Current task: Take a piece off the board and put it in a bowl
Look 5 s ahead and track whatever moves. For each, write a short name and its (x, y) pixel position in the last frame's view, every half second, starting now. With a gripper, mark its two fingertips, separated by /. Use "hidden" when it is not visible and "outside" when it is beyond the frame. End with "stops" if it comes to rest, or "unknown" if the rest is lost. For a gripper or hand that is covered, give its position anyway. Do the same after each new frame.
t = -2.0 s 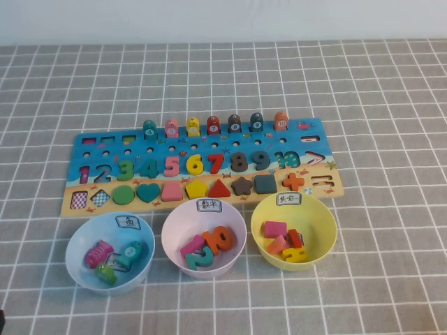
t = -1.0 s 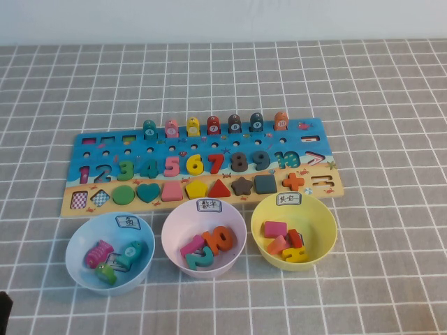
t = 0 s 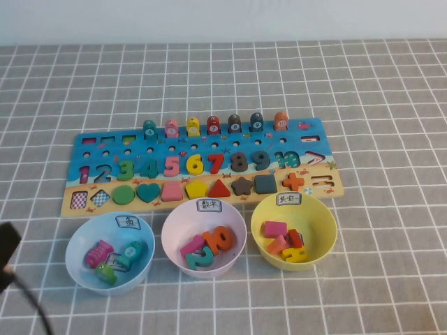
robot's left gripper: (6, 234)/(6, 234) (39, 167)/(39, 167) (97, 156)/(97, 156) (116, 156)/(122, 157) (111, 161)/(130, 161) (113, 164)/(132, 165) (115, 173)/(134, 173) (116, 171)/(135, 172) (117, 171)/(134, 172) (120, 172)/(132, 172) (120, 169)/(132, 170)

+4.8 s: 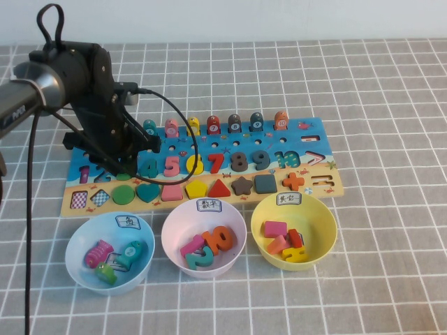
green number 3 piece: (126, 170) (114, 166) (103, 161) (106, 171) (132, 202) (159, 234) hidden hidden hidden hidden (207, 248)
robot's left gripper: (120, 172)/(132, 172) (119, 164)/(131, 164) (108, 143)/(121, 144) (73, 173)/(87, 174) (76, 232)/(91, 234) (152, 238)/(163, 245) (210, 233)/(222, 239) (206, 231)/(217, 235) (203, 238)/(214, 243) (197, 245)/(216, 253) (182, 200)/(201, 210)

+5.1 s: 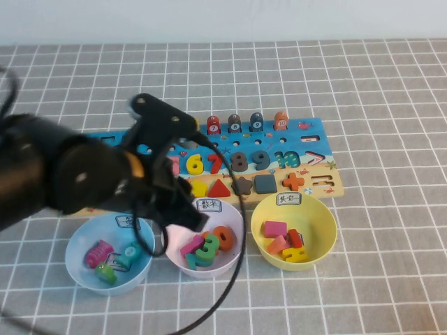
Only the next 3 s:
robot's left gripper: (176, 196)/(185, 201) (104, 215)/(104, 215) (76, 246)/(76, 247) (51, 214)/(52, 214) outside outside outside

